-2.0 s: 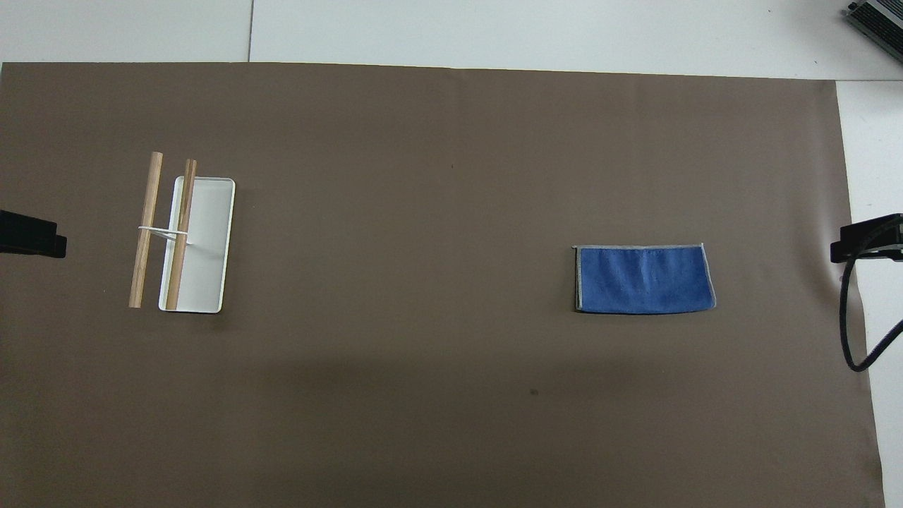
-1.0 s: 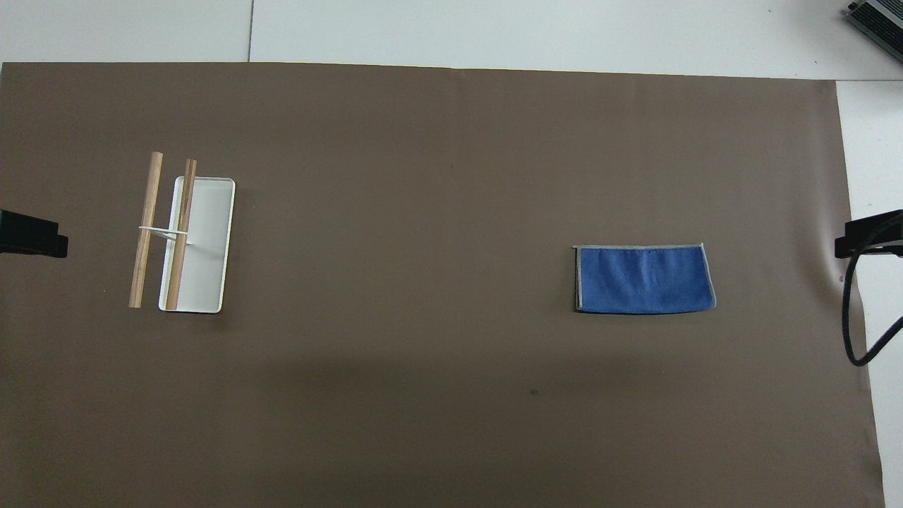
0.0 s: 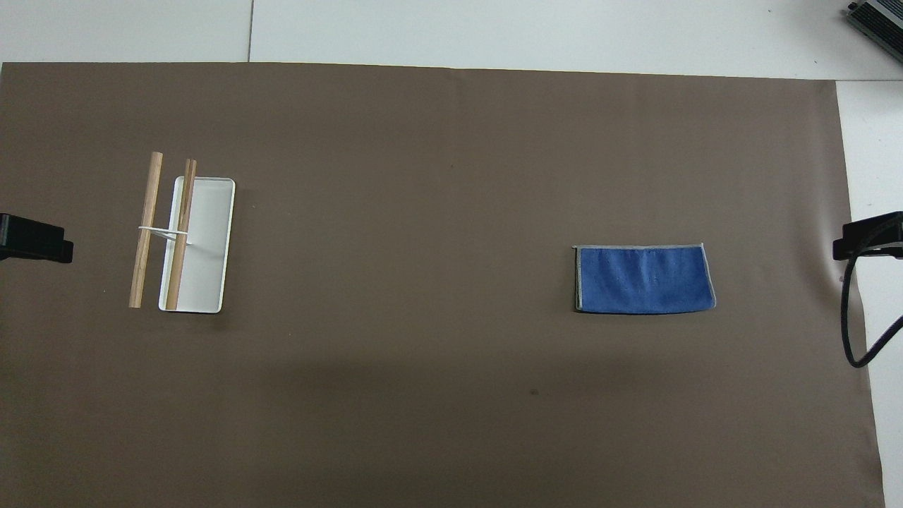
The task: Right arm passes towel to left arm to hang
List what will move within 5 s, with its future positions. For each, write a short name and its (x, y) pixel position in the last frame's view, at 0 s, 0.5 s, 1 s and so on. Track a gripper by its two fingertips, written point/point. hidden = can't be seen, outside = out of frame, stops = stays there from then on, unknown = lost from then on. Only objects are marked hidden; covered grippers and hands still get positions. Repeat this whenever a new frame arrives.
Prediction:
robot's right gripper: outside/(839, 252) (901, 259)/(819, 252) (902, 258)/(820, 250) (901, 258)/(819, 251) (886, 257)/(806, 250) (796, 249)/(731, 247) (714, 246)/(660, 248) (680, 255)/(632, 259) (665, 262)/(618, 268) (664, 268)/(618, 273) (661, 273)/(615, 276)

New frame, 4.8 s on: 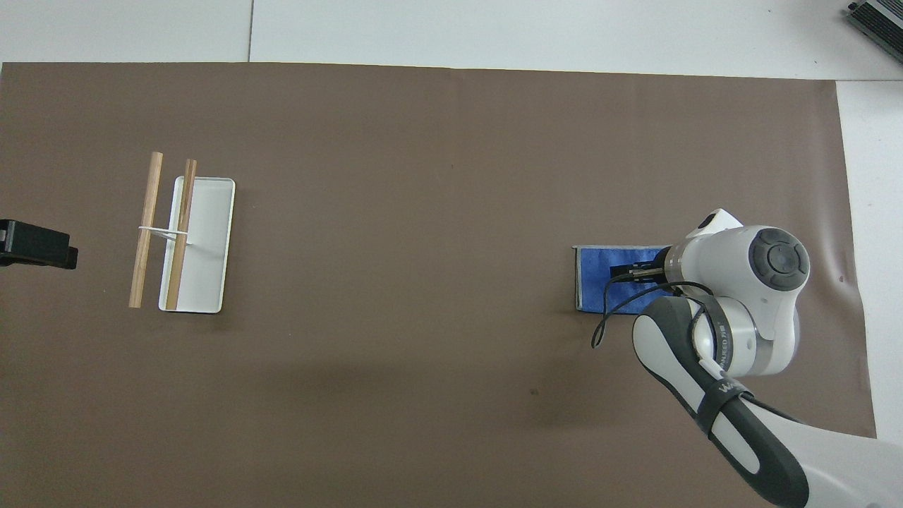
blue towel: (643, 279) (643, 279) (642, 276) (632, 264) (596, 232) (543, 195) (483, 187) (443, 200) (410, 203) (400, 191) (391, 188)
robot's left gripper: (66, 258)/outside (64, 258)/outside (56, 258)/outside (56, 258)/outside (58, 260)/outside (69, 261)/outside (155, 239)/(87, 264) (230, 220)/(188, 269) (282, 195)/(264, 258) (316, 188)/(310, 255) (345, 178)/(343, 246)
robot's right gripper: (662, 271)/(615, 274) (661, 274)/(615, 278) (646, 275)/(627, 276) (638, 271)/(636, 271) (612, 229)/(610, 229) (558, 188)/(556, 188) (495, 182)/(494, 181) (455, 199)/(453, 198) (427, 200)/(426, 199) (415, 192)/(415, 191) (414, 184)/(413, 183)

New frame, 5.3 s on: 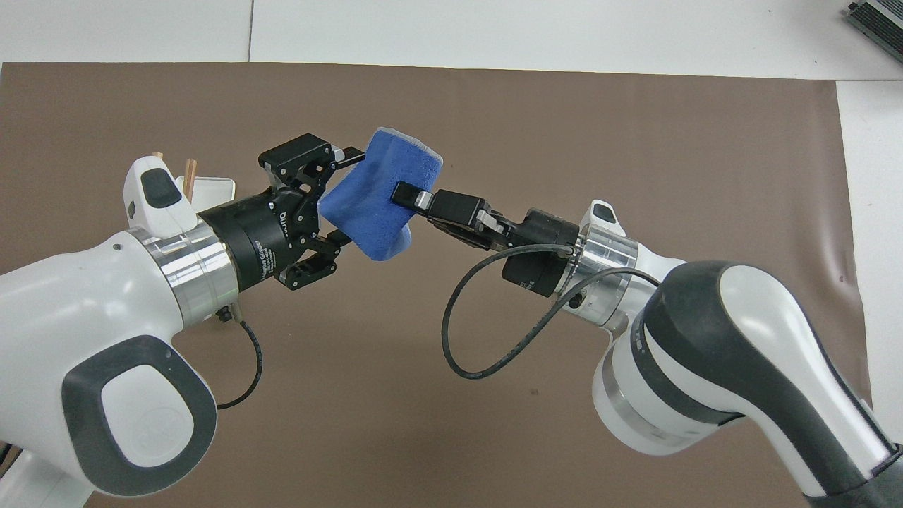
blue towel: (381, 193) (382, 191) (385, 187) (372, 201) (335, 205) (287, 191) (270, 212) (226, 217) (173, 223) (153, 230) (140, 236)
robot's left gripper: (356, 154)/(357, 225) (358, 144)/(361, 199) (357, 162)/(357, 163) (352, 159)/(353, 161) (319, 154)/(320, 156) (266, 148)/(266, 149) (242, 164)/(243, 165) (194, 176)/(194, 177) (133, 182)/(134, 183) (90, 196)/(91, 197) (62, 208)/(64, 210)
robot's right gripper: (397, 193)/(396, 192) (397, 193)/(396, 192) (397, 192)/(396, 192) (422, 194)/(411, 181) (475, 190)/(440, 176) (570, 197)/(525, 197) (652, 209)/(598, 211) (712, 217)/(648, 215) (796, 223)/(724, 212) (873, 240)/(793, 229) (892, 246)/(812, 236)

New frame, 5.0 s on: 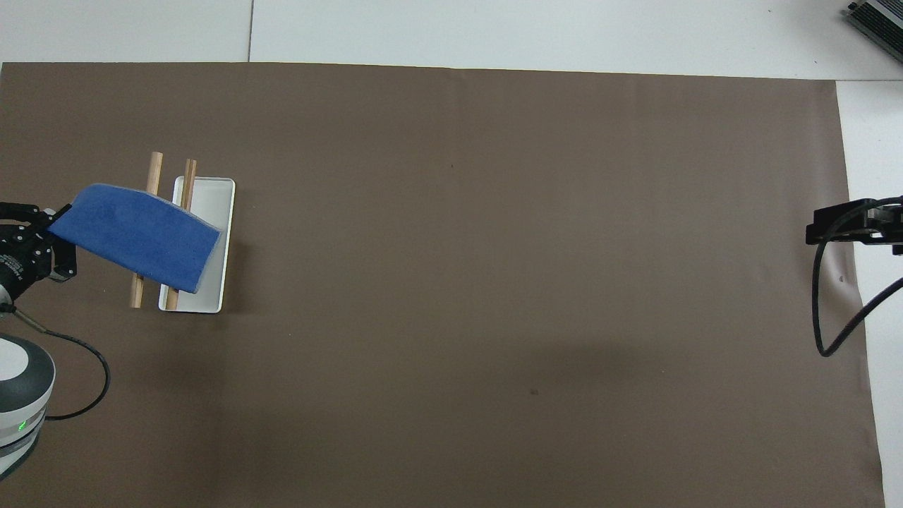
blue towel: (140, 236) (156, 238) (172, 238) stops
robot's left gripper: (62, 208)/(64, 210) (25, 201)/(71, 239) outside/(45, 234) outside/(22, 201) (44, 108)/(96, 169) (138, 114)/(144, 176) (150, 138)/(102, 179) (141, 204)/(68, 210) (103, 238)/(22, 236) (103, 249)/(22, 247) (105, 264)/(23, 260)
robot's right gripper: (892, 246)/(812, 236) (881, 253)/(801, 244) (883, 254)/(804, 244) (872, 264)/(795, 254) stops

